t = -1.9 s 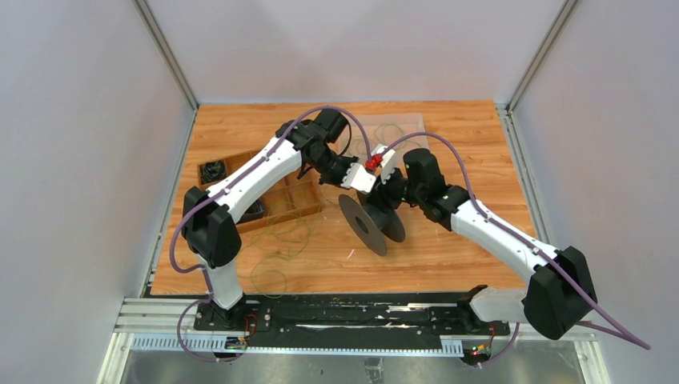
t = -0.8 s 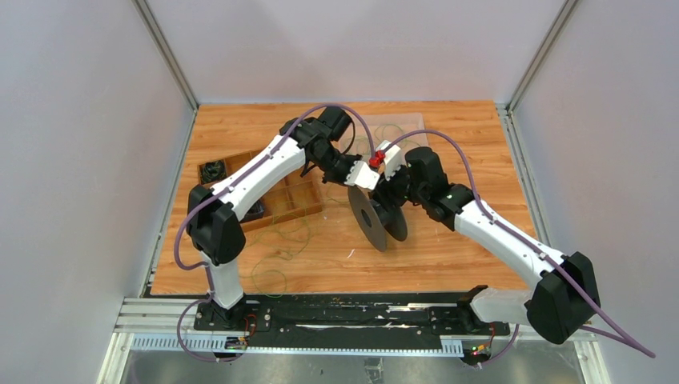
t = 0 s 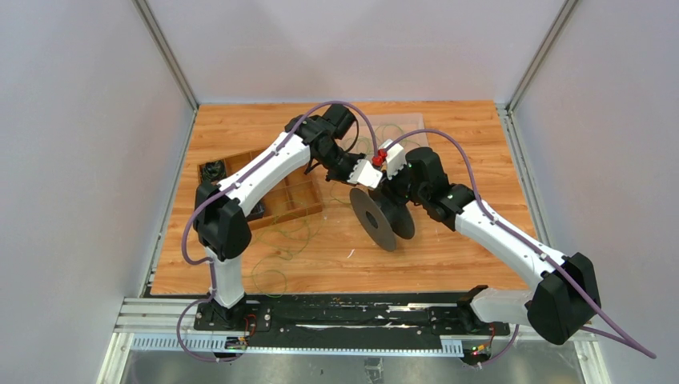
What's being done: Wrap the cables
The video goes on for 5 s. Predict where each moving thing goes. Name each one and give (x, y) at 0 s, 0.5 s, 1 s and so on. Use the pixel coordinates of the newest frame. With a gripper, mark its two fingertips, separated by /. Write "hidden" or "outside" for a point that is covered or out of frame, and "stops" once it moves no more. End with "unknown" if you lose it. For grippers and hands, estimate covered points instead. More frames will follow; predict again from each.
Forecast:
black cable spool: (382, 215) (384, 216) (385, 218) (384, 220) (383, 221) (384, 221) (384, 215) (387, 192) (390, 171) (394, 162) (398, 154)
robot's left gripper: (356, 184)/(356, 184) (357, 185)/(357, 185) (358, 189)/(357, 191) (356, 190)/(355, 191) (354, 189)/(354, 189) (354, 198)/(354, 198) (355, 196)/(355, 198) (348, 177)/(350, 181) (355, 170)/(356, 172) (354, 168)/(356, 171) (342, 163)/(347, 180)
robot's right gripper: (381, 191)/(384, 188) (382, 190)/(383, 189) (383, 194)/(384, 194) (382, 195)/(383, 194) (381, 197)/(381, 196) (383, 196)/(383, 195) (385, 190)/(385, 189) (393, 166)/(393, 165) (399, 141)/(400, 140) (411, 121)/(411, 120) (413, 119)/(414, 119)

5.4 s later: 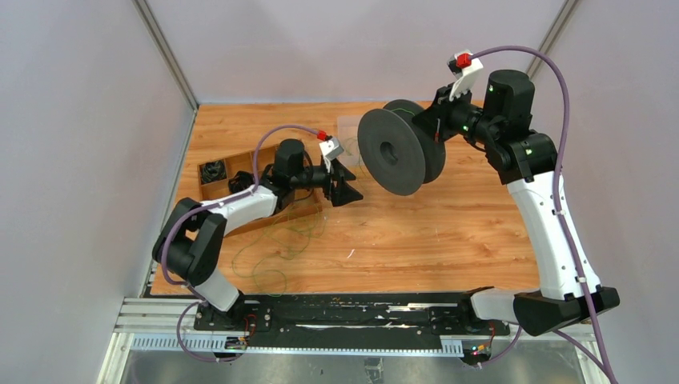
black cable spool: (401, 147) (402, 147) (406, 144) (415, 134) (424, 128) (428, 139) (429, 146) (429, 159) (416, 169) (408, 179) (402, 189)
thin green cable: (282, 241) (284, 240) (286, 240) (288, 244) (290, 248) (296, 246) (302, 243) (308, 239) (308, 231) (308, 223) (306, 218)
robot's left gripper: (355, 179)/(363, 196) (364, 182)/(373, 192) (373, 188)/(374, 189) (377, 215)/(377, 215) (383, 243)/(383, 243) (394, 236)/(394, 236) (408, 221)/(408, 221) (406, 189)/(406, 189) (394, 157)/(394, 157) (368, 126)/(368, 126) (345, 121)/(345, 121)
robot's right gripper: (414, 118)/(415, 117) (414, 118)/(415, 118) (417, 117)/(418, 116) (431, 104)/(432, 103) (439, 101)/(440, 101) (441, 117)/(442, 117) (440, 122)/(441, 122) (436, 135)/(437, 135) (420, 145)/(421, 144) (413, 155)/(413, 154) (403, 165)/(403, 164)

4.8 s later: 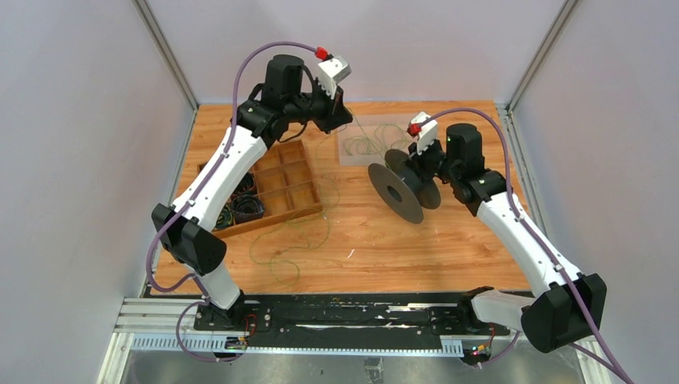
black cable spool: (404, 186) (399, 188) (399, 175) (400, 161) (399, 157) (406, 147) (416, 134) (420, 133) (425, 137) (427, 147) (424, 155)
thin green cable: (308, 217) (304, 221) (301, 226) (300, 229) (299, 231) (298, 234) (298, 237) (303, 237) (309, 237) (313, 236) (315, 236)
robot's left gripper: (352, 118)/(352, 118) (332, 126)/(332, 126) (331, 136)/(331, 136) (335, 140)/(335, 141) (335, 150)/(335, 150) (351, 181)/(351, 181) (366, 188)/(366, 188) (384, 203)/(384, 203) (403, 207)/(403, 208) (417, 206)/(418, 207) (422, 198)/(423, 199)
robot's right gripper: (405, 161)/(406, 161) (399, 162)/(400, 161) (406, 144)/(407, 143) (404, 135)/(404, 135) (411, 126)/(411, 125) (424, 115)/(425, 115) (436, 111)/(437, 111) (441, 110)/(442, 110) (447, 116)/(448, 116) (447, 126)/(448, 127) (438, 135)/(439, 135)

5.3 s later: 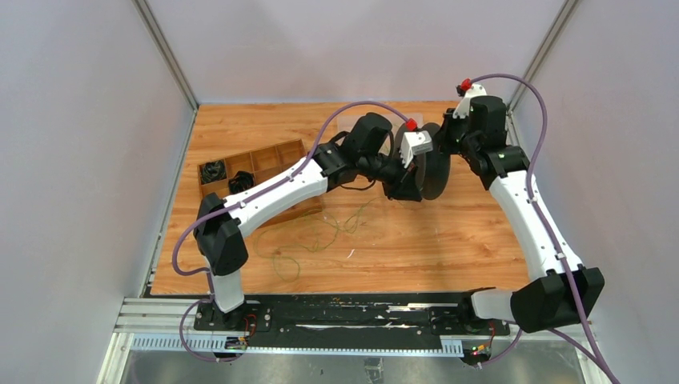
black cable spool: (422, 161) (423, 163) (416, 172) (412, 175) (405, 177) (398, 179) (404, 181) (412, 175) (413, 174) (417, 172) (425, 166)
thin green cable: (317, 236) (317, 236) (317, 235) (317, 234) (316, 233) (314, 232) (321, 239) (323, 241) (320, 244) (319, 247) (319, 250)
robot's left gripper: (422, 198)/(422, 199) (422, 192)/(423, 193) (416, 178)/(416, 178) (409, 171)/(409, 171) (401, 157)/(401, 157) (390, 154)/(391, 155) (378, 156)/(382, 164) (357, 211)/(364, 227) (370, 234)/(381, 248) (382, 250)/(383, 252) (389, 268)/(389, 268)
robot's right gripper: (435, 137)/(436, 137) (435, 138)/(436, 138) (420, 145)/(421, 144) (415, 145)/(416, 145) (409, 147)/(410, 146) (402, 152)/(402, 152) (408, 154)/(409, 154) (417, 148)/(418, 148) (420, 148)/(421, 147) (422, 147)/(423, 147) (433, 141)/(434, 141)

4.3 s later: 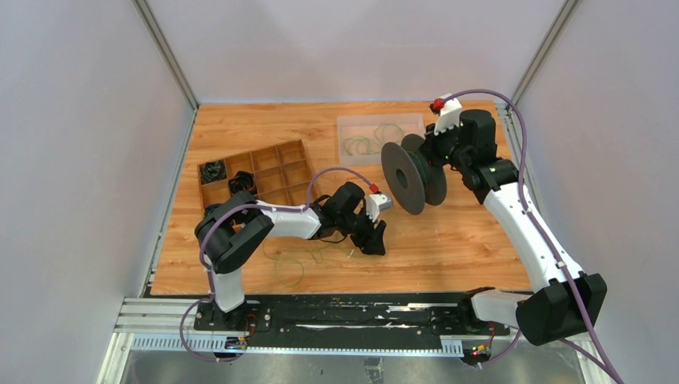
black cable spool: (414, 174) (422, 168) (430, 162) (433, 166) (435, 173) (430, 179) (421, 186) (411, 193) (402, 185) (405, 169) (411, 158)
thin green cable: (319, 246) (319, 249) (318, 252) (321, 247) (331, 239) (336, 229) (334, 216) (333, 204) (328, 215) (328, 222) (329, 226)
robot's left gripper: (378, 243)/(385, 253) (385, 256)/(385, 256) (382, 284)/(382, 284) (397, 260)/(397, 260) (409, 223)/(409, 223) (404, 177)/(404, 177) (376, 131)/(376, 131) (341, 117)/(341, 117) (324, 132)/(324, 132) (330, 168)/(330, 168) (346, 191)/(346, 191)
robot's right gripper: (420, 147)/(421, 147) (428, 145)/(429, 145) (439, 137)/(440, 137) (441, 141)/(442, 141) (440, 149)/(441, 149) (432, 158)/(433, 157) (422, 166)/(423, 165) (411, 170)/(411, 169) (403, 160)/(404, 159) (414, 140)/(414, 140) (427, 131)/(428, 131)

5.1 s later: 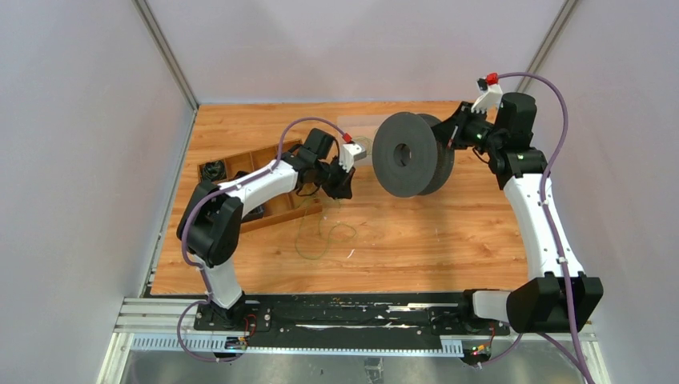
black cable spool: (413, 155) (421, 147) (425, 145) (425, 150) (421, 158) (417, 166) (414, 168) (411, 172) (408, 175) stops
thin green cable: (329, 227) (331, 230) (334, 232) (338, 234) (340, 230) (343, 226) stops
robot's left gripper: (352, 196)/(352, 196) (358, 202)/(358, 202) (372, 213)/(372, 213) (397, 216)/(397, 216) (410, 212)/(410, 212) (412, 201)/(412, 201) (408, 188)/(408, 189) (402, 171)/(402, 171) (391, 161)/(393, 163) (385, 165)/(386, 166) (382, 159)/(382, 159)
robot's right gripper: (429, 130)/(430, 130) (441, 125)/(442, 125) (445, 124)/(445, 124) (445, 127)/(446, 127) (438, 133)/(438, 133) (428, 141)/(429, 141) (422, 143)/(423, 143) (414, 141)/(415, 141) (413, 145)/(414, 145) stops

